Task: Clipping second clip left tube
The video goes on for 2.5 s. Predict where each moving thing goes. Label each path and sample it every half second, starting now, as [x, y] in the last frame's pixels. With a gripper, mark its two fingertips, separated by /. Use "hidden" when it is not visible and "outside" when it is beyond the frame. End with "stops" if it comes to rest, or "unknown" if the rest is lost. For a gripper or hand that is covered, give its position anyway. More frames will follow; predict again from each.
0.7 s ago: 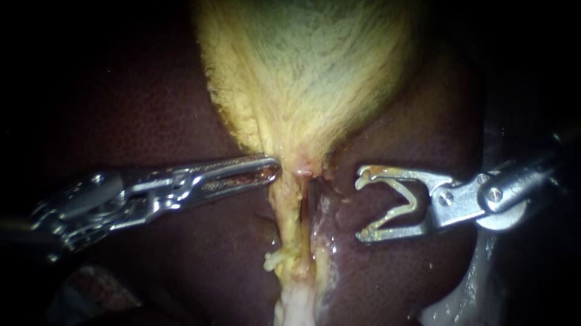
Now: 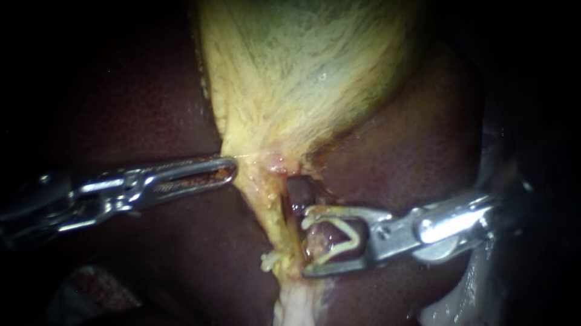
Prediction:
white surgical clip: [331, 241] [294, 240] [299, 233] [280, 254] [267, 264] [269, 266]
left gripper: [234, 165]/[234, 173] [232, 172]/[232, 180] [235, 174]/[235, 182] [241, 173]/[241, 181] stops
right gripper: [305, 211]/[304, 273] [271, 215]/[266, 269] [280, 208]/[273, 261] [263, 233]/[257, 281] [246, 252]/[245, 283] [248, 261]/[248, 272]

